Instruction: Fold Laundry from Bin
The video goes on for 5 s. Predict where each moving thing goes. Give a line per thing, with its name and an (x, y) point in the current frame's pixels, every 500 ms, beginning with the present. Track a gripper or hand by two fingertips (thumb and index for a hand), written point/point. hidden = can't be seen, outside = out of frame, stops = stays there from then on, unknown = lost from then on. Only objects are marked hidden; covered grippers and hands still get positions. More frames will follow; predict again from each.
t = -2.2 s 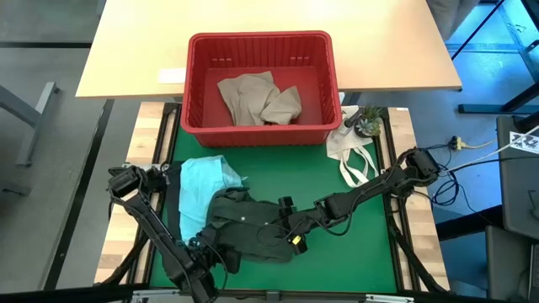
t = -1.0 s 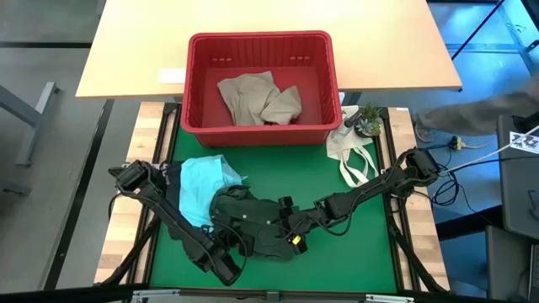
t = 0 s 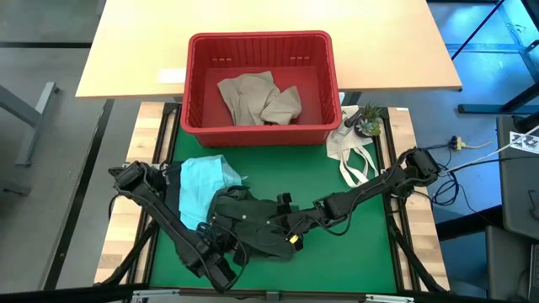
robot's left gripper: (235, 237)/(235, 237) (231, 242)/(231, 242) (231, 244)/(231, 244) (232, 245)/(232, 245) (233, 245)/(233, 245) (233, 246)/(233, 246) (234, 245)/(234, 245) (230, 248)/(233, 250) (218, 260)/(230, 263) (220, 248)/(232, 250) (227, 243)/(238, 247)
robot's right gripper: (271, 230)/(269, 218) (260, 211)/(256, 199) (251, 204)/(248, 192) (247, 201)/(243, 190) (243, 202)/(240, 191) (250, 216)/(244, 206) (247, 212)/(242, 201) (246, 209)/(244, 206) stops

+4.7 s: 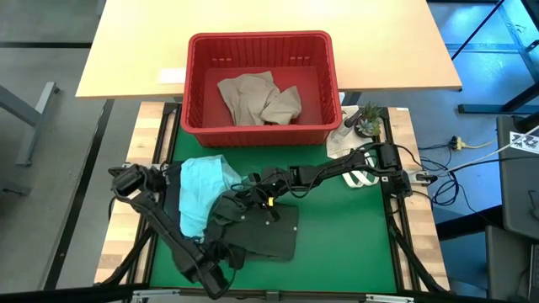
robot's left gripper: (223, 244)/(235, 248) (230, 240)/(240, 245) (235, 233)/(246, 237) (236, 229)/(247, 232) (239, 225)/(251, 227) (246, 219)/(258, 220) (243, 225)/(255, 226) (242, 232)/(248, 233) (246, 234)/(246, 234) (243, 238)/(243, 238) (229, 233)/(229, 233)

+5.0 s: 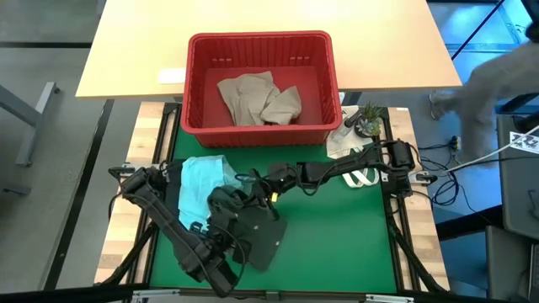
dark green buttoned shirt: (245, 227) (237, 227) (228, 217) (217, 204) (206, 205) (201, 199) (198, 201) (199, 198) (202, 193) stops
robot's left gripper: (229, 233)/(229, 233) (232, 234)/(232, 234) (214, 217)/(214, 217) (193, 200)/(193, 200) (177, 201)/(177, 201) (168, 193)/(168, 193) (165, 195)/(165, 195) (175, 185)/(175, 185) (181, 174)/(181, 174) (178, 175)/(184, 177) (174, 172)/(180, 175)
robot's right gripper: (242, 209)/(242, 208) (235, 213)/(235, 213) (227, 203)/(227, 202) (219, 188)/(219, 187) (200, 194)/(200, 193) (196, 191)/(196, 190) (196, 194)/(196, 193) (196, 185)/(196, 184) (207, 176)/(207, 175) (209, 174)/(210, 172) (209, 169)/(213, 158)

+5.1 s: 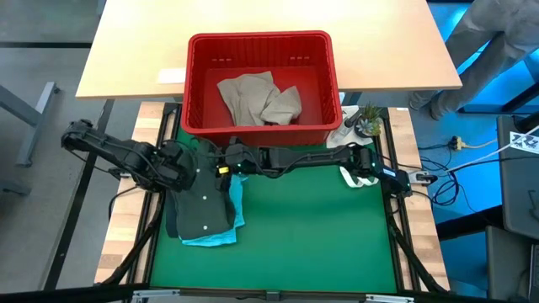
robot's left gripper: (177, 169)/(182, 173) (193, 179)/(197, 183) (213, 212)/(215, 215) (214, 219)/(216, 222) (212, 211)/(214, 214) (192, 176)/(196, 178) (185, 169)/(189, 170) (184, 169)/(188, 171) (187, 168)/(191, 170) (202, 194)/(204, 197) (200, 223)/(203, 227)
robot's right gripper: (209, 167)/(213, 156) (212, 160)/(217, 149) (210, 174)/(213, 162) (216, 177)/(219, 165) (213, 170)/(216, 158) (214, 182)/(216, 170) (225, 175)/(229, 164) (230, 181)/(233, 170) (227, 175)/(231, 164) (225, 210)/(225, 198) (223, 231)/(222, 217)

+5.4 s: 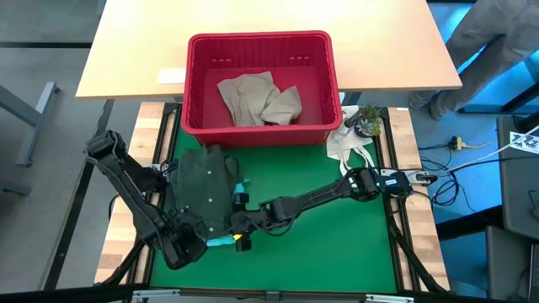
robot's left gripper: (195, 233)/(198, 236) (194, 233)/(197, 237) (194, 235)/(197, 239) (192, 221)/(195, 225) (201, 196)/(204, 199) (209, 172)/(211, 175) (210, 168)/(213, 172) (207, 174)/(210, 177) (212, 171)/(215, 175) stops
robot's right gripper: (226, 228)/(226, 215) (232, 229)/(232, 217) (229, 229)/(230, 217) (225, 218)/(225, 205) (228, 181)/(231, 169) (229, 167)/(232, 156) (230, 167)/(233, 156) (244, 135)/(248, 122) (265, 90)/(271, 80) (266, 83)/(273, 75) (264, 84)/(270, 75)

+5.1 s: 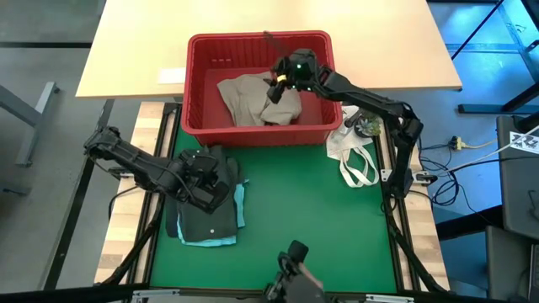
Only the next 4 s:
beige garment: (258, 101) (258, 101) (258, 101) (257, 101) (257, 102) (257, 102) (257, 100) (270, 95) (286, 90)
human hand: (288, 284)/(300, 264) (296, 281)/(312, 255) (302, 274)/(320, 258) (297, 277)/(314, 261) (297, 277)/(312, 263) (299, 274)/(314, 262) (304, 278)/(321, 265) (311, 284)/(328, 270) outside
robot's left gripper: (212, 169)/(216, 172) (213, 158)/(216, 160) (213, 158)/(216, 161) (213, 159)/(216, 162) (213, 159)/(217, 162) (213, 159)/(217, 162) (213, 159)/(217, 162) (215, 151)/(219, 154) (220, 132)/(224, 135)
robot's right gripper: (265, 78)/(271, 69) (275, 89)/(281, 80) (283, 88)/(290, 81) (279, 102)/(285, 96) (278, 109)/(283, 104) (278, 105)/(278, 104) (277, 80)/(277, 80) (286, 58)/(286, 57) (310, 36)/(310, 36)

